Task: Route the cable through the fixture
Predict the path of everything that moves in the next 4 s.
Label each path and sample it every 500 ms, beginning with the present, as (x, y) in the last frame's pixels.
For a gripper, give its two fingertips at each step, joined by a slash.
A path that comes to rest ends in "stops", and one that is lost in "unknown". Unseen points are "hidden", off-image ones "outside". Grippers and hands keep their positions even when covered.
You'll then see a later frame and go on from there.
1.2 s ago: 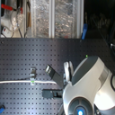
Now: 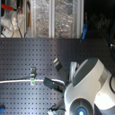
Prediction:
white cable with green marks: (54, 80) (54, 77) (53, 77) (53, 78) (51, 78) (49, 78) (47, 78) (46, 79) (45, 79)
robot's right gripper: (69, 83)/(70, 82) (69, 82)/(69, 81) (68, 81)/(68, 80) (68, 82)/(68, 80) (62, 80)/(62, 79) (61, 81)/(61, 80) (61, 81)/(61, 80) (60, 80)/(60, 79) (59, 82)/(59, 81)

